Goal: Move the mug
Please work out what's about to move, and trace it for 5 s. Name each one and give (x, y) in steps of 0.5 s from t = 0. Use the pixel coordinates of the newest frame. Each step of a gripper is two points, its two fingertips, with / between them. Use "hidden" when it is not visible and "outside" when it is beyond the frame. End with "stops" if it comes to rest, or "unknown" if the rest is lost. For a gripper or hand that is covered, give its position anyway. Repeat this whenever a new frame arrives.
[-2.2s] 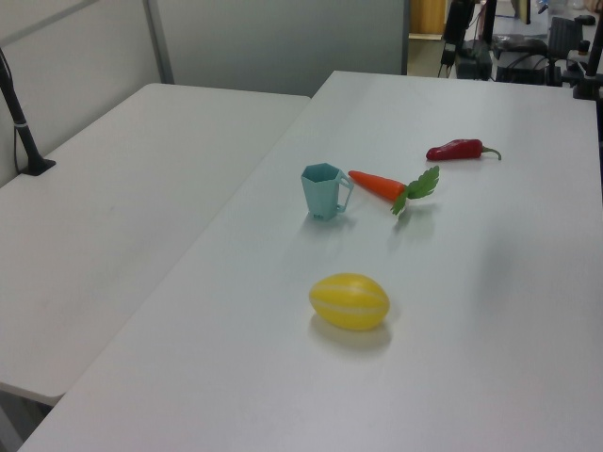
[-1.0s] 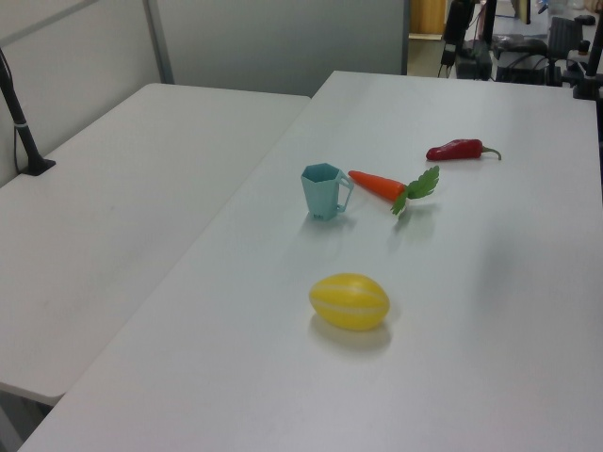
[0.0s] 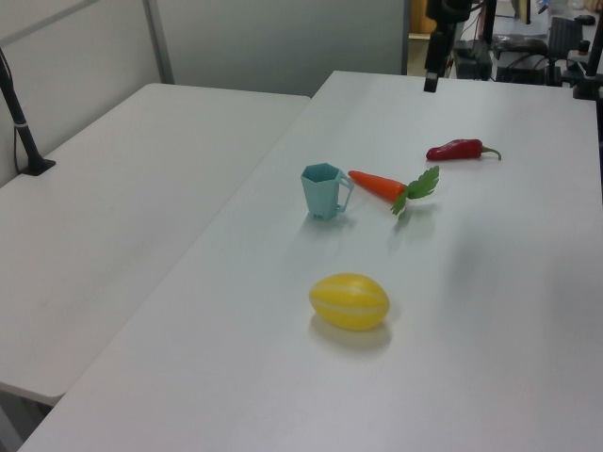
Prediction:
teal hexagonal mug: (326, 191) (326, 191) (326, 191) (326, 191) (326, 191) (326, 191) (326, 191) (324, 191) (321, 189) (318, 175) (319, 151)
gripper: (437, 77)/(429, 92) (402, 96)/(391, 111) (384, 120)/(370, 135) (371, 145)/(357, 161) (363, 169)/(348, 187) (357, 187)/(342, 206) (351, 192)/(338, 208) (346, 198)/(338, 207) (343, 199)/(339, 204) (341, 197)/(337, 202) (341, 164)/(337, 169)

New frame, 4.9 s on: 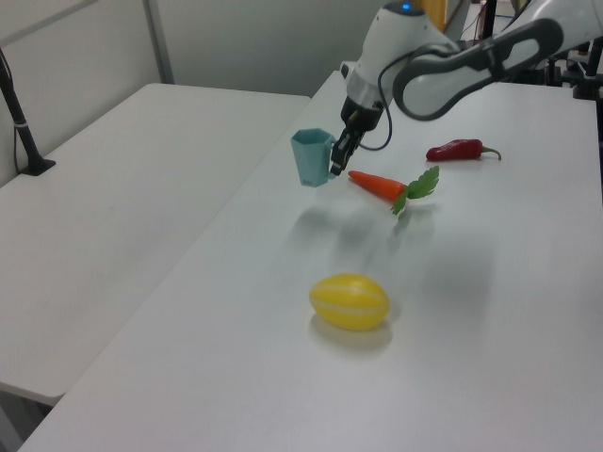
teal hexagonal mug: (316, 156) (342, 114) (385, 103) (432, 121) (459, 159) (457, 184) (463, 200) (471, 202) stops
gripper: (339, 169)/(335, 174) (368, 124)/(364, 128) (418, 104)/(416, 109) (464, 120)/(464, 125) (491, 158)/(492, 162) (488, 185)/(489, 190) (489, 200)/(489, 205) (489, 194)/(491, 210) (492, 183)/(489, 204) (480, 129)/(470, 148) (487, 74)/(474, 91)

